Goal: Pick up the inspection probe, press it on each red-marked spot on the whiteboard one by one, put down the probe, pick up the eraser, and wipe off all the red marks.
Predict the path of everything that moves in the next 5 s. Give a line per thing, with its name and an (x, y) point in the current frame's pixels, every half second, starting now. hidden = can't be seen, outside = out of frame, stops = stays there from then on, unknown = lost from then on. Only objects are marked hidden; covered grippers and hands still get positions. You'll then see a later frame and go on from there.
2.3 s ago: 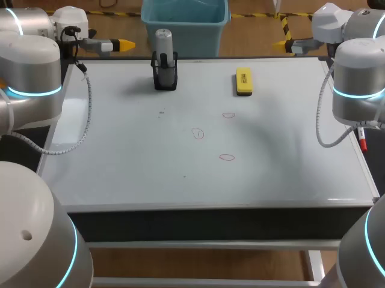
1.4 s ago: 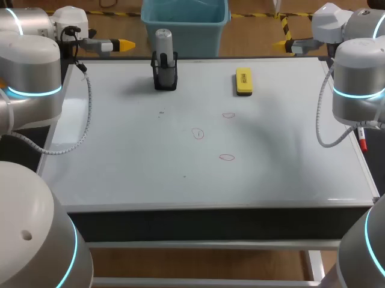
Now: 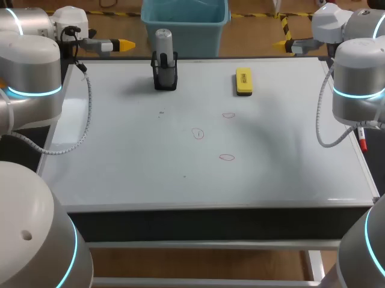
robot's left gripper: (113, 37) (113, 37) (113, 37) (117, 33) (129, 32) (138, 32) (151, 33) (161, 34) (166, 38) (170, 41) (173, 42)

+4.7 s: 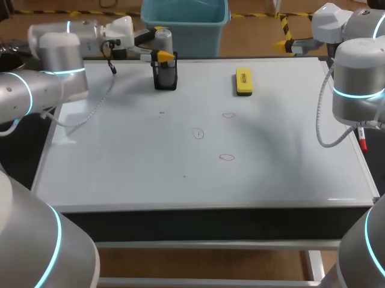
gray inspection probe: (165, 58) (165, 57) (164, 56) (163, 50) (161, 39) (158, 26) (144, 22) (123, 36) (110, 50) (108, 59) (109, 61)
robot's left gripper: (171, 41) (173, 42) (172, 43) (170, 39) (168, 25) (168, 7) (149, 4) (127, 20) (114, 36) (114, 44) (114, 45)

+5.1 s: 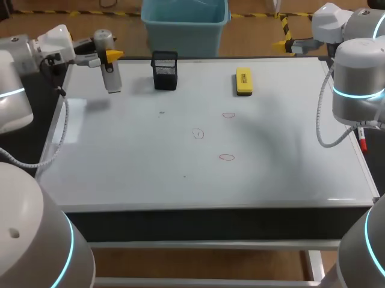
robot's right gripper: (292, 32) (285, 37) (264, 38) (255, 48) (254, 46) (256, 47) (252, 58) (247, 71) (248, 75) (247, 79) (244, 80)

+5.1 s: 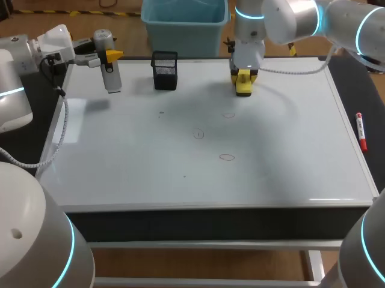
gray inspection probe: (109, 61) (109, 61) (109, 61) (109, 61) (109, 61) (109, 61) (109, 61) (109, 61) (109, 61) (128, 71) (157, 84)
yellow whiteboard eraser: (244, 82) (246, 74) (266, 64) (281, 67) (295, 70) stops
robot's left gripper: (114, 45) (114, 45) (114, 45) (114, 45) (114, 45) (114, 45) (114, 45) (114, 45) (114, 45) (129, 53) (166, 69)
robot's right gripper: (244, 80) (246, 73) (267, 63) (283, 63) (297, 69) stops

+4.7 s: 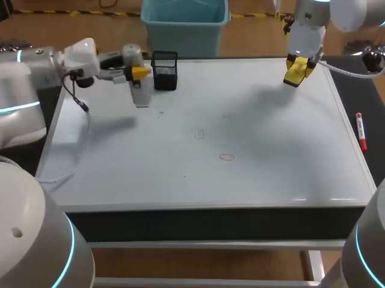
gray inspection probe: (137, 76) (171, 90) (188, 103) (191, 105) (194, 106) (197, 107) (196, 104) (196, 101) (169, 82) (128, 75) (102, 72)
robot's left gripper: (143, 60) (180, 76) (198, 90) (202, 93) (206, 94) (207, 96) (207, 96) (207, 94) (177, 69) (135, 61) (106, 57)

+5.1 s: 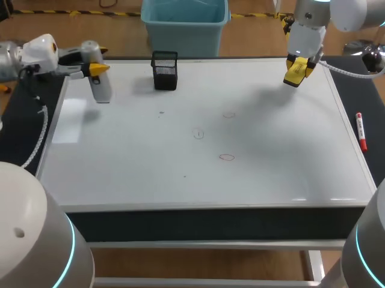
gray inspection probe: (97, 72) (88, 70) stops
yellow whiteboard eraser: (297, 72) (297, 72) (292, 72) (262, 88) (231, 105) (206, 117) (202, 118) (195, 126) (191, 130) (196, 133) (203, 133)
robot's left gripper: (102, 57) (94, 54) stops
robot's right gripper: (300, 71) (300, 71) (294, 72) (262, 85) (228, 102) (208, 116) (203, 118) (195, 125) (191, 130) (196, 132) (211, 133)

